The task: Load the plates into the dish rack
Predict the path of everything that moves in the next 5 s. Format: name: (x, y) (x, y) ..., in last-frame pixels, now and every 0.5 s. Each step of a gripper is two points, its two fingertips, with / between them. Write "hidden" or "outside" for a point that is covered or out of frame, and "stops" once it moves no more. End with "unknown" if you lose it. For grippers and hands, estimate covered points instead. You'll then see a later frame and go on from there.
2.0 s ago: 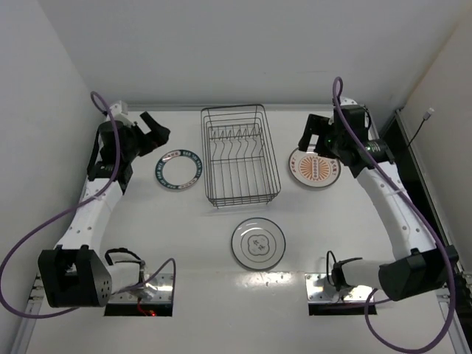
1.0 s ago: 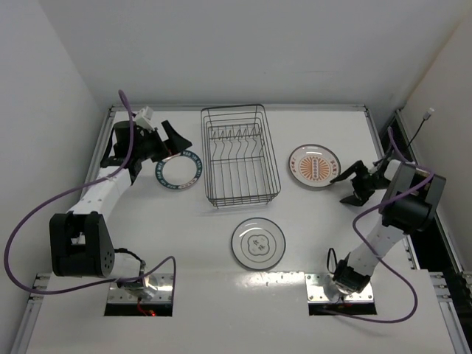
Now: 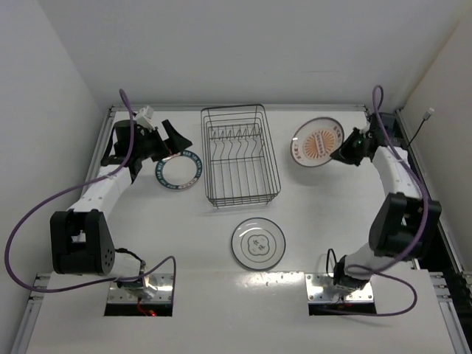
plate with orange sunburst pattern: (317, 142) (295, 103) (269, 122) (266, 121) (268, 122) (262, 128) (258, 131) stops
robot's left gripper: (175, 149)/(191, 143) (175, 150)/(192, 144) (175, 152)/(192, 145) (176, 152)/(192, 145) (176, 153)/(192, 146) (176, 154)/(192, 147) (176, 154)/(193, 147) (176, 155)/(192, 148) (171, 157)/(188, 150) (160, 166)/(181, 159) (160, 169)/(180, 162)
robot's right gripper: (331, 155)/(331, 155) (311, 114)/(312, 114) (287, 126)/(287, 126) (282, 126)/(282, 126) (283, 123)/(284, 123) (274, 128)/(274, 128) (263, 141)/(270, 142) (287, 159)/(307, 160) (281, 236)/(297, 240) (275, 242)/(282, 246) (278, 241)/(278, 241)

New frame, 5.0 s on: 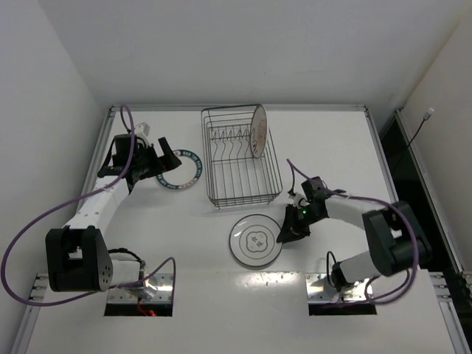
white plate with thin dark rim: (256, 240) (278, 194) (274, 133) (259, 118) (251, 121) (250, 123) (251, 128) (253, 133) stops
robot's left gripper: (160, 169)/(180, 162) (151, 171)/(173, 163) (148, 173)/(170, 164) (148, 171)/(170, 162) (148, 171)/(170, 162) (148, 171)/(171, 162) (148, 171)/(170, 161) (152, 176)/(173, 167) (153, 183)/(172, 173) (162, 184)/(170, 177) (170, 181)/(170, 181)
robot's right gripper: (278, 242)/(278, 242) (300, 199)/(300, 199) (302, 131)/(302, 131) (263, 118)/(263, 118) (263, 124)/(263, 124) (263, 121)/(263, 121) (257, 132)/(257, 132) (246, 132)/(251, 131) (254, 93)/(279, 96) (254, 104)/(278, 106) (260, 100)/(283, 103)

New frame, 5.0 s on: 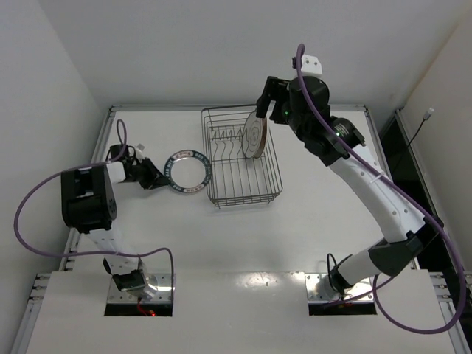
plate with teal lettered rim: (187, 171) (181, 155) (169, 147) (169, 144) (176, 142) (189, 145) (191, 147) (194, 151) stops
robot's left gripper: (170, 181)/(170, 181) (159, 157)/(159, 157) (149, 157)/(149, 157) (147, 154)/(147, 154) (154, 160)/(154, 160) (170, 159)/(170, 159) stops
robot's right gripper: (260, 100)/(283, 103) (238, 111)/(254, 115) (222, 142)/(232, 147) (218, 142)/(228, 147) (208, 145)/(217, 149) (204, 147)/(213, 151) (219, 137)/(228, 141) (222, 140)/(231, 144) (223, 139)/(232, 143) (222, 142)/(229, 146) (219, 144)/(223, 146)

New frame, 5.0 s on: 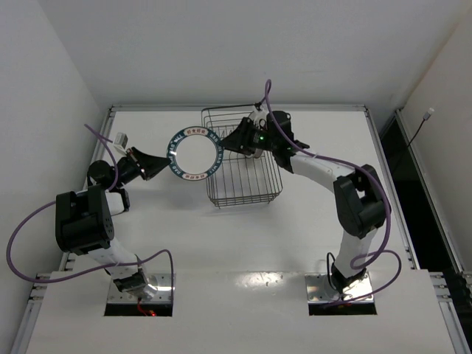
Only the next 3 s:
plate with teal lettered rim: (195, 153) (198, 154) (235, 129) (252, 131) (254, 131) (248, 132) (246, 136)
robot's left gripper: (171, 159)/(171, 159) (172, 161)/(171, 158) (172, 164)/(170, 155) (162, 155)/(172, 148) (163, 167)/(177, 159) (166, 164)/(178, 156) (166, 167)/(179, 160)
robot's right gripper: (219, 144)/(223, 146) (217, 147)/(217, 147) (253, 122)/(253, 122) (263, 122)/(263, 122) (263, 120)/(263, 120) (253, 121)/(254, 121) (249, 120)/(277, 117)

